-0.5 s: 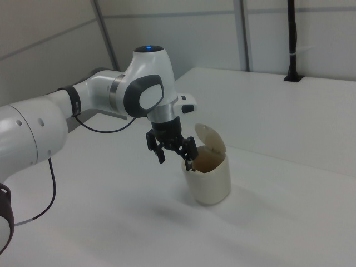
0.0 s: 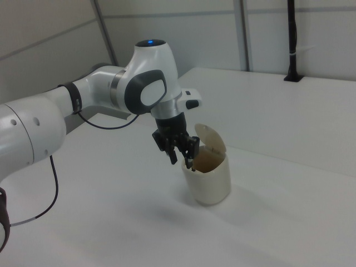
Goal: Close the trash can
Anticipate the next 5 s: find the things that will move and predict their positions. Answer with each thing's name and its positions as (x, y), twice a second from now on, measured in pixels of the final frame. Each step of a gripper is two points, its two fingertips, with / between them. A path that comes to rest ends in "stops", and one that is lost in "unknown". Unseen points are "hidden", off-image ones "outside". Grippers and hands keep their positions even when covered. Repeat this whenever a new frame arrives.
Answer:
cream trash can lid: (210, 139) (209, 140) (208, 141) (207, 143) (206, 150) (205, 157) (204, 160) stops
gripper: (191, 167)/(176, 163) (201, 123)/(201, 123) (212, 119)/(212, 119) (210, 139)/(210, 139) (202, 163)/(201, 163) (202, 162)/(201, 162) (198, 154)/(190, 151) (194, 151)/(174, 145) (197, 157)/(172, 151) stops

